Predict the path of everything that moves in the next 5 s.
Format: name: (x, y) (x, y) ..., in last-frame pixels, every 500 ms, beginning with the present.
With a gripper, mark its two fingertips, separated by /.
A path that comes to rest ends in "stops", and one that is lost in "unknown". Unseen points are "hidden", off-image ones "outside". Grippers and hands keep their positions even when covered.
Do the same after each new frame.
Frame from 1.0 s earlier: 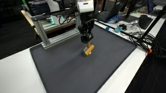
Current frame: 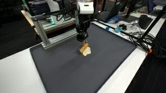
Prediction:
wooden dough roller: (84, 47) (80, 45) (85, 42) (89, 46) (90, 48) (88, 47) (85, 45) (84, 40) (90, 23) (89, 14) (84, 14)
gripper: (81, 37)/(85, 34) (78, 36)/(82, 34) (82, 30)/(86, 27) (86, 36)/(90, 33) (88, 38)/(92, 36) (85, 37)/(89, 34) (83, 36)/(87, 34) (83, 33)/(87, 31) (85, 8)/(91, 6) outside outside

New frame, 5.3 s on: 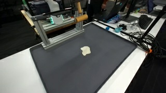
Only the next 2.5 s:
wooden dough roller: (81, 14) (78, 17) (75, 16) (73, 18) (72, 19) (72, 19)
gripper: outside (73, 3)/(78, 2) (70, 1)/(75, 1) (68, 5)/(73, 4) (68, 6)/(72, 5) (65, 6)/(72, 5)

